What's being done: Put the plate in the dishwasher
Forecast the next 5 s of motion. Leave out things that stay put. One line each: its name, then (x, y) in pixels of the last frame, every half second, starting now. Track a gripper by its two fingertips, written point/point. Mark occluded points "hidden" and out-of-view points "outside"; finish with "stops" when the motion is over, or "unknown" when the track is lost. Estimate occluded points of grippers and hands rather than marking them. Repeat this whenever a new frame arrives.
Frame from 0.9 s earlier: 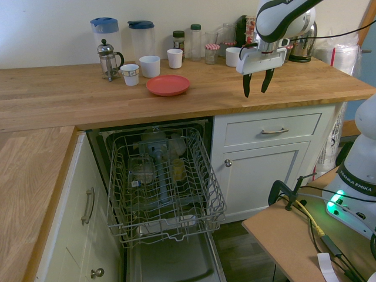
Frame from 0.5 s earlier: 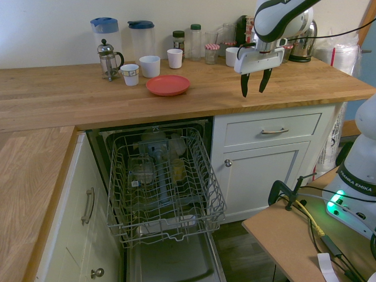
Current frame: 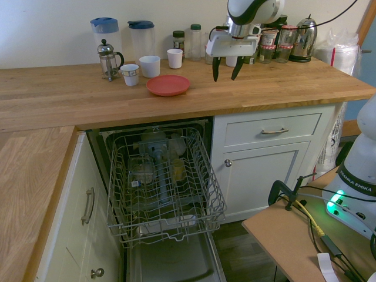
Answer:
red plate: (168, 85) (168, 85) (168, 85) (168, 85) (168, 85) (168, 84) (166, 81) (165, 78) (162, 79) (156, 88) (151, 97)
robot gripper: (215, 82)/(233, 80) (190, 75)/(207, 77) (183, 76)/(199, 79) (178, 77)/(194, 82) (176, 80)/(191, 83) (177, 80)/(189, 82) (178, 77)/(187, 78) (180, 73)/(184, 74) (177, 72)/(179, 71) (168, 73)/(170, 72) (159, 75)/(161, 73)

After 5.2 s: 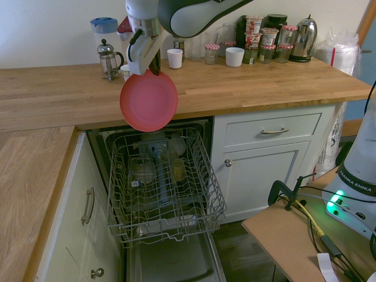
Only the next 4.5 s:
red plate: (149, 100) (150, 127) (142, 151) (139, 165) (141, 174) (144, 181) (146, 186) (148, 188) (150, 190) (150, 192)
robot gripper: (156, 75)/(157, 73) (148, 101)/(150, 99) (130, 138)/(132, 137) (124, 156)/(126, 155) (124, 168)/(126, 166) (127, 175)/(129, 173) (130, 181)/(132, 179) (132, 186)/(133, 179) (134, 192)/(135, 179) (135, 194)/(136, 179)

